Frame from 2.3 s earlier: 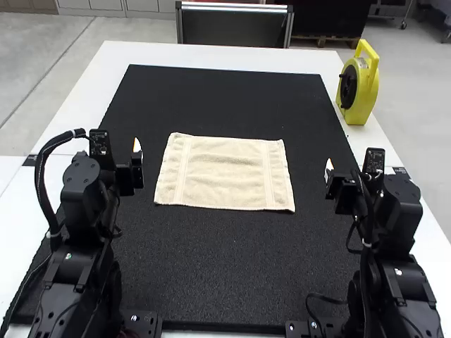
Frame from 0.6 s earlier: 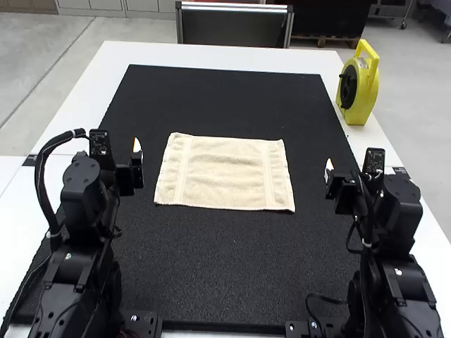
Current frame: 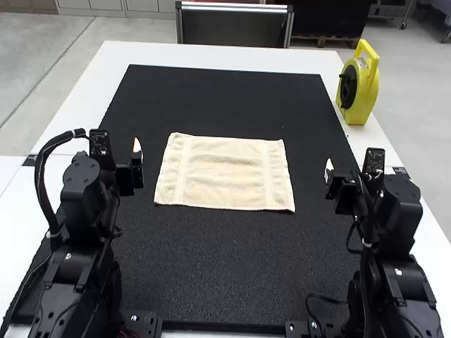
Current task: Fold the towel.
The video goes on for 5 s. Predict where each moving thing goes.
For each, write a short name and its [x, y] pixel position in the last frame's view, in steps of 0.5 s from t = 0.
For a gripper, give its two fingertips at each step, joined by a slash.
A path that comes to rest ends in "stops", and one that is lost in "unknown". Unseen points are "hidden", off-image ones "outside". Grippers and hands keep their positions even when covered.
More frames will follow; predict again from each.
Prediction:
robot's left gripper: [99, 144]/[136, 140] [99, 143]/[136, 140] [98, 138]/[136, 136] [98, 124]/[137, 126] [100, 107]/[139, 112] [112, 110]/[147, 112] [110, 122]/[142, 122] [113, 136]/[143, 133] [124, 123]/[154, 126] [139, 133]/[165, 135] [145, 131]/[170, 133]
robot's right gripper: [331, 159]/[366, 158] [331, 159]/[366, 158] [332, 155]/[368, 151] [334, 148]/[371, 141] [347, 133]/[385, 129] [357, 116]/[393, 117] [343, 122]/[375, 124] [327, 138]/[356, 140] [319, 147]/[346, 149] [310, 140]/[335, 141] [296, 136]/[319, 136]

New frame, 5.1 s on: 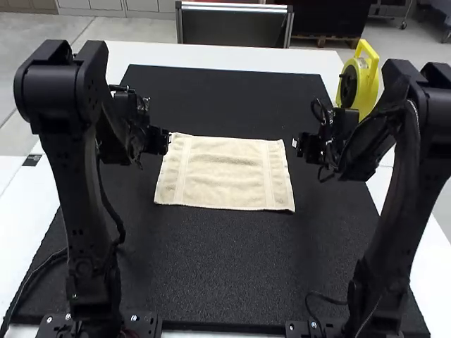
robot's left gripper: [147, 130]/[171, 132] [151, 128]/[174, 129] [152, 124]/[174, 126] [153, 126]/[175, 128] [157, 130]/[178, 132] [162, 134]/[182, 136] [165, 131]/[183, 134] [169, 134]/[177, 135] [171, 132]/[174, 133] stops
robot's right gripper: [295, 137]/[317, 137] [286, 140]/[306, 140] [282, 138]/[302, 136] [279, 139]/[298, 138] [274, 137]/[293, 135] [274, 137]/[292, 135] [275, 137]/[291, 135] [277, 136]/[286, 136] [281, 137]/[282, 137] stops

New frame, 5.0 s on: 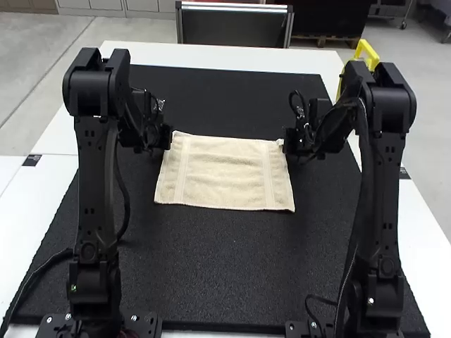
beige towel: [224, 172] [224, 170] [224, 167] [224, 165] [225, 165] [225, 169] [226, 172] [226, 175] [226, 178] [226, 182] [226, 184]
robot's left gripper: [173, 133]/[173, 133] [171, 127]/[171, 127] [171, 120]/[171, 120] [169, 119]/[169, 119] [166, 119]/[166, 119] [164, 120]/[164, 120] [163, 127]/[163, 127] [163, 135]/[163, 135] [162, 138]/[162, 138] [161, 149]/[161, 149] [160, 154]/[160, 154]
robot's right gripper: [281, 137]/[281, 137] [281, 132]/[281, 132] [286, 127]/[286, 127] [287, 128]/[287, 128] [292, 124]/[292, 124] [293, 126]/[293, 126] [294, 135]/[294, 135] [299, 144]/[299, 144] [301, 146]/[301, 146] [301, 155]/[301, 155] [300, 162]/[300, 162]

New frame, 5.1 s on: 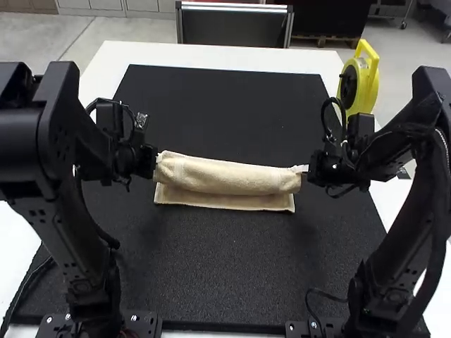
robot's left gripper: [160, 154]/[160, 154] [160, 164]/[160, 164] [161, 171]/[161, 171] [160, 174]/[162, 174] [150, 173]/[169, 177] [146, 171]/[170, 176] [146, 170]/[170, 176] [146, 170]/[170, 175] [146, 170]/[170, 174] [143, 171]/[167, 174] [140, 172]/[164, 174]
robot's right gripper: [299, 164]/[299, 164] [298, 169]/[298, 169] [297, 174]/[297, 174] [296, 178]/[297, 178] [287, 179]/[303, 181] [294, 175]/[312, 178] [294, 179]/[311, 181] [293, 183]/[310, 185] [290, 185]/[308, 186] [283, 184]/[300, 186] [280, 185]/[297, 187]

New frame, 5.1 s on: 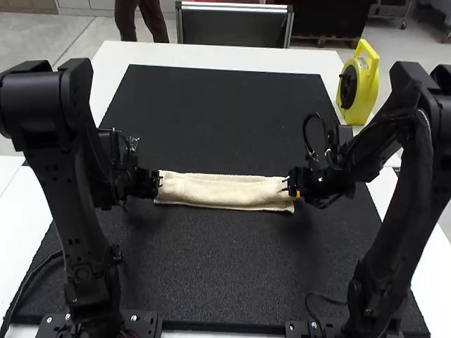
robot's left gripper: [139, 172]/[163, 174] [139, 171]/[163, 173] [137, 167]/[162, 169] [137, 168]/[162, 170] [137, 164]/[161, 166] [135, 163]/[159, 165] [129, 160]/[154, 161] stops
robot's right gripper: [279, 186]/[294, 188] [282, 184]/[287, 185] [276, 184]/[294, 186] [287, 180]/[306, 184] [282, 181]/[300, 184] [281, 182]/[299, 185] [281, 181]/[299, 185] [278, 179]/[296, 183] [278, 180]/[296, 184] [277, 180]/[295, 184] [272, 183]/[289, 186]

